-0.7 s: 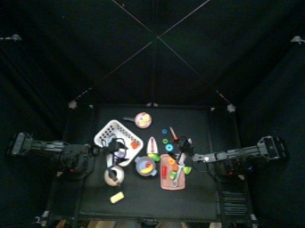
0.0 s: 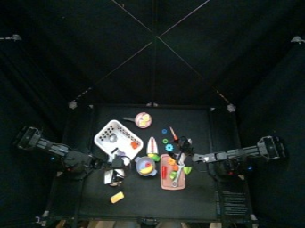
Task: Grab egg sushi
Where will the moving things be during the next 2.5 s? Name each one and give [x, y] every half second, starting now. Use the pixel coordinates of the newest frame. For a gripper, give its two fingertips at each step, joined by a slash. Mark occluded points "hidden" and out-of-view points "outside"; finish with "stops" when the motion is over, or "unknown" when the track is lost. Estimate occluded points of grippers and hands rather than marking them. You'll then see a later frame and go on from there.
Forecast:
robot's left gripper: [126, 169]/[124, 181] [123, 180]/[125, 192] [119, 191]/[122, 203] [118, 193]/[120, 205] [117, 192]/[120, 204] [117, 191]/[120, 200]

